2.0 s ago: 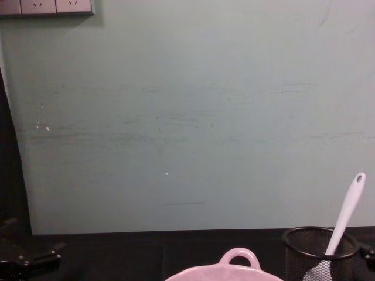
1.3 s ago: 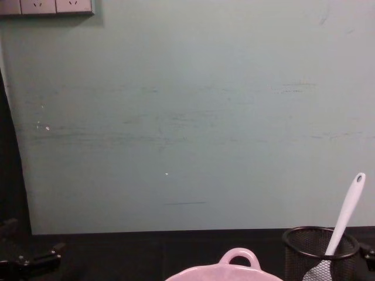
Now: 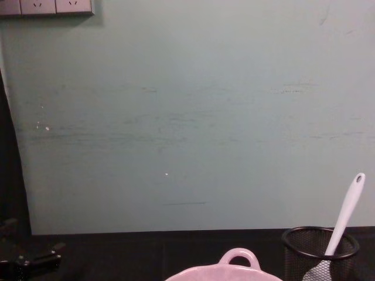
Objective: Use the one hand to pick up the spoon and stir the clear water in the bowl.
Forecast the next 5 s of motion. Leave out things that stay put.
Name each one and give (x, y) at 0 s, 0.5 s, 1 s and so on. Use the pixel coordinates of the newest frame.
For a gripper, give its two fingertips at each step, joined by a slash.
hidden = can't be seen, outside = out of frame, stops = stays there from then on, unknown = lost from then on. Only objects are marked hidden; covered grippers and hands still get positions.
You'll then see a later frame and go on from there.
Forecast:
white silicone spatula: (335, 239) (335, 239) (335, 239) (335, 238) (334, 236) (332, 227) (324, 194) (319, 167) (319, 150) (319, 151) (295, 151)
robot's right gripper: outside (365, 219)/outside (343, 186)/(367, 214) (335, 175)/(353, 201) (333, 183)/(344, 196) (339, 185)/(343, 187) (327, 144)/(331, 145) (314, 105)/(318, 105) (313, 98)/(317, 97) (313, 99)/(317, 98) (286, 98)/(291, 97)

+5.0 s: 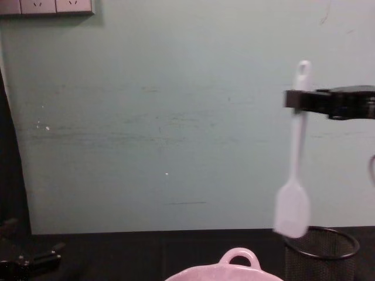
white silicone spatula: (295, 151) (221, 190) (219, 209) (218, 227) (227, 241) (251, 240) (204, 260) (211, 250) (218, 240) (237, 241) (213, 248)
robot's right gripper: (286, 98)/(291, 97) (208, 135)/(213, 133) (202, 194)/(207, 191) (183, 197)/(188, 194) (219, 193)/(224, 191) (240, 189)/(245, 186) (188, 211)/(194, 207) (166, 200)/(172, 197) (206, 192)/(212, 189) (237, 189)/(242, 186) (196, 198)/(201, 194)

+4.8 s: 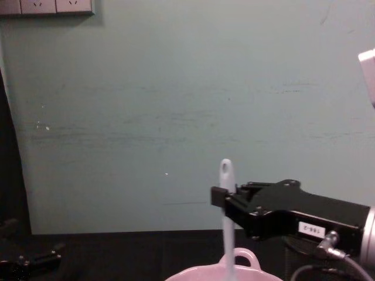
white silicone spatula: (230, 246) (187, 251) (207, 244) (248, 237) (223, 251) (211, 248) (201, 247) (199, 251) (197, 254) (197, 250) (216, 241)
robot's right gripper: (215, 194)/(220, 190) (173, 201)/(179, 197) (194, 196)/(200, 193) (238, 186)/(243, 184) (211, 197)/(216, 194) (169, 204)/(175, 201) (199, 196)/(204, 194) (242, 190)/(247, 188) (201, 204)/(207, 201) (170, 200)/(176, 197) (211, 191)/(217, 189)

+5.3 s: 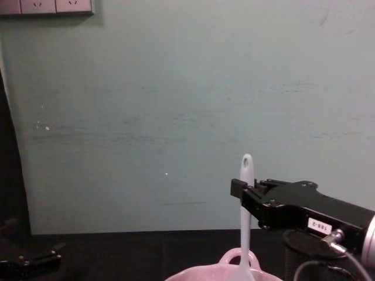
white silicone spatula: (246, 236) (217, 249) (180, 248) (200, 240) (248, 239) (220, 253) (227, 248) (235, 242) (230, 242) (208, 252) (176, 243)
robot's right gripper: (235, 185)/(240, 183) (205, 199)/(211, 196) (167, 197)/(173, 194) (186, 190)/(191, 188) (237, 189)/(242, 186) (208, 203)/(213, 199) (169, 199)/(175, 195) (201, 196)/(206, 193) (239, 188)/(244, 186) (195, 201)/(201, 197) (162, 192)/(168, 188)

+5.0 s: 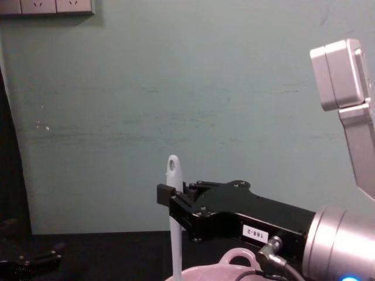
white silicone spatula: (176, 243) (203, 239) (236, 236) (220, 244) (195, 243) (214, 208) (248, 189) (284, 186) (320, 182) (326, 210) (328, 223)
robot's right gripper: (162, 192)/(168, 188) (185, 190)/(191, 188) (225, 185)/(231, 182) (213, 192)/(219, 188) (174, 197)/(181, 193) (196, 152)/(202, 149) (265, 105)/(271, 103) (315, 94)/(321, 92) (323, 124)/(328, 122) (321, 164)/(326, 163) (325, 176)/(329, 177)

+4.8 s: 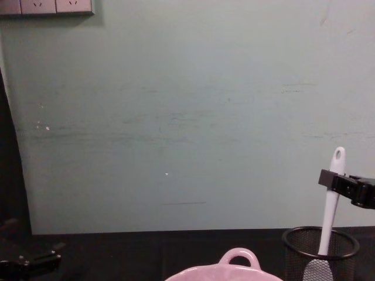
white silicone spatula: (328, 222) (328, 224) (323, 224) (328, 228) (333, 232) (336, 235) stops
robot's right gripper: (324, 176)/(328, 176) (326, 178)/(330, 179) (321, 179)/(325, 179) (325, 185)/(329, 185) (329, 193)/(341, 195) (330, 204)/(357, 207) (362, 210)/outside outside outside outside outside

